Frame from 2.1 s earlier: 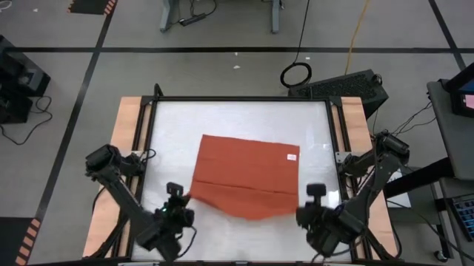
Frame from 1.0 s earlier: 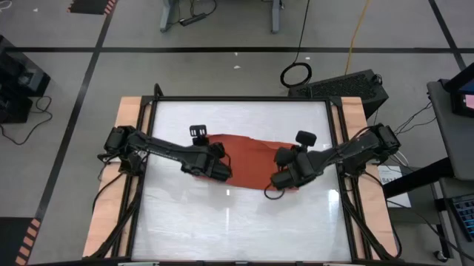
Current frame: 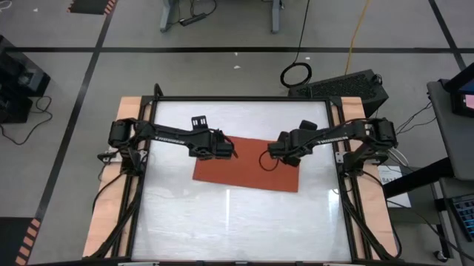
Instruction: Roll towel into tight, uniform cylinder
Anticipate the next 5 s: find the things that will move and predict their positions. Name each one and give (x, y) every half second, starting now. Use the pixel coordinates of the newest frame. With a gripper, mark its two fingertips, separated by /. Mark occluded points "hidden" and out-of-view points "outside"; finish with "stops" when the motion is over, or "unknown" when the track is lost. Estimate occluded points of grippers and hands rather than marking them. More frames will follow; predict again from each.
robot's left gripper: (201, 126)/(202, 135) (219, 156)/(219, 166) (221, 163)/(221, 173) (210, 175)/(209, 186) (209, 178)/(207, 189) (220, 181)/(218, 191) (230, 183)/(228, 194) stops
robot's right gripper: (300, 144)/(303, 137) (284, 160)/(287, 152) (285, 167)/(288, 160) (285, 169)/(288, 163) (285, 175)/(288, 169) (285, 182)/(287, 175) (284, 189)/(287, 182) (283, 194)/(286, 188) (284, 196)/(287, 189) (285, 191)/(287, 185) (283, 184)/(285, 177)

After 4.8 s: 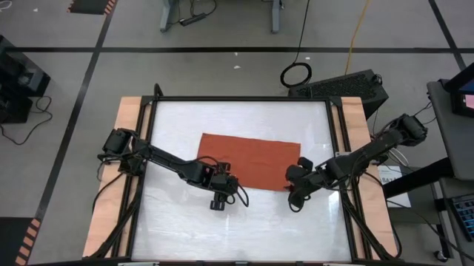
robot's left gripper: (232, 184)/(230, 194) (236, 182)/(235, 193) (242, 180)/(241, 191) (236, 173)/(237, 183) (230, 159)/(230, 168) (232, 149)/(229, 158) (230, 148)/(229, 157) (233, 165)/(233, 175) (234, 160)/(233, 170) (232, 158)/(230, 167) (230, 165)/(227, 176)
robot's right gripper: (284, 187)/(286, 180) (282, 181)/(284, 174) (279, 167)/(282, 160) (279, 163)/(281, 156) (279, 180)/(281, 173) (269, 202)/(271, 195) (265, 200)/(266, 193) (270, 180)/(272, 173) (271, 186)/(273, 180) (264, 201)/(265, 195) (269, 200)/(270, 193)

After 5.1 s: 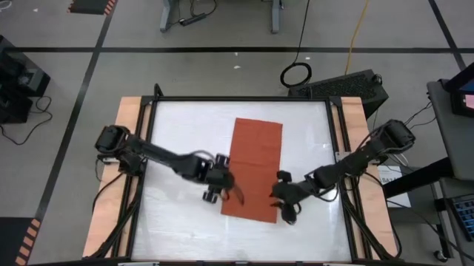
robot's left gripper: (229, 175)/(225, 185) (229, 206)/(223, 215) (231, 203)/(226, 211) (231, 204)/(225, 212) (230, 207)/(224, 216) (229, 206)/(223, 214) (225, 209)/(219, 218) (225, 210)/(219, 218) (226, 216)/(226, 216) stops
robot's right gripper: (270, 205)/(270, 197) (277, 224)/(274, 216) (272, 226)/(269, 219) (272, 223)/(270, 218) (272, 220)/(272, 219) (271, 224)/(271, 224) (270, 223)/(270, 223) (270, 223)/(270, 223) (270, 223)/(270, 223) (274, 228)/(274, 228) (278, 229)/(276, 223)

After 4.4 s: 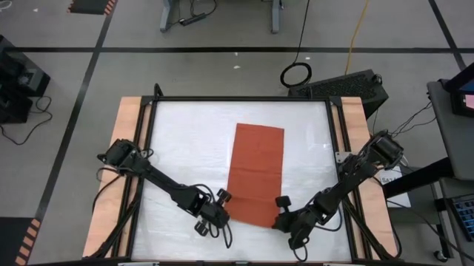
rust-orange towel: (256, 174) (256, 175) (256, 176) (257, 178) (259, 181) (261, 185) (261, 185) (261, 185) (261, 185) (262, 186) (264, 188)
robot's left gripper: (224, 216)/(224, 216) (228, 218)/(228, 218) (228, 218)/(228, 218) (229, 217)/(229, 217) (229, 215)/(229, 215) (228, 216)/(228, 216) (226, 228)/(222, 235) (231, 229)/(228, 235) (231, 230)/(231, 231) (234, 224)/(234, 224) (229, 228)/(229, 228)
robot's right gripper: (273, 227)/(273, 227) (278, 228)/(276, 223) (279, 230)/(276, 221) (277, 225)/(276, 224) (280, 232)/(280, 232) (283, 236)/(283, 236) (282, 236)/(282, 236) (281, 235)/(281, 235) (281, 235)/(281, 235) (280, 236)/(280, 236) (284, 243)/(284, 243)

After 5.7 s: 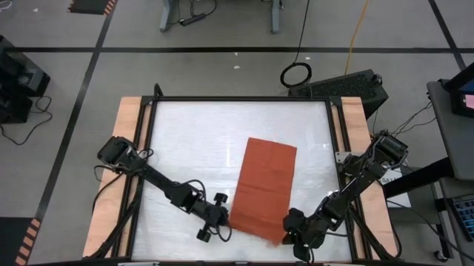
rust-orange towel: (264, 190) (259, 187) (256, 187) (256, 187) (254, 182) (253, 174) (251, 166) (250, 164) stops
robot's left gripper: (226, 226)/(226, 226) (213, 193)/(212, 196) (222, 185)/(222, 190) (244, 198)/(243, 202) (239, 184)/(238, 188) (243, 148)/(241, 152) (240, 172)/(239, 176) (236, 164)/(235, 168) (238, 152)/(236, 156) (233, 166)/(232, 170) (233, 167)/(232, 171)
robot's right gripper: (284, 244)/(284, 243) (284, 223)/(285, 213) (275, 183)/(278, 177) (275, 175)/(277, 169) (280, 201)/(281, 196) (265, 227)/(264, 222) (284, 192)/(285, 186) (282, 195)/(283, 189) (270, 217)/(271, 211) (278, 203)/(278, 197) (274, 204)/(275, 198)

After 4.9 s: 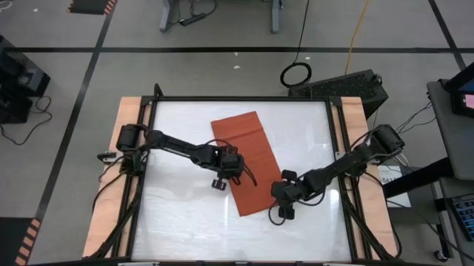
robot's left gripper: (233, 168)/(232, 172) (233, 162)/(231, 166) (233, 169)/(231, 173) (222, 197)/(219, 201) (221, 205)/(219, 209) (221, 206)/(217, 211) (224, 203)/(219, 212) (221, 205)/(215, 213) (225, 201)/(220, 210) (224, 205)/(220, 213) (223, 208)/(221, 212)
robot's right gripper: (277, 201)/(277, 195) (266, 212)/(267, 206) (274, 208)/(273, 201) (278, 216)/(275, 210) (276, 219)/(272, 210) (278, 221)/(275, 212) (277, 221)/(274, 213) (276, 218)/(272, 210) (274, 216)/(272, 207) (273, 215)/(271, 206) (270, 213)/(270, 210)

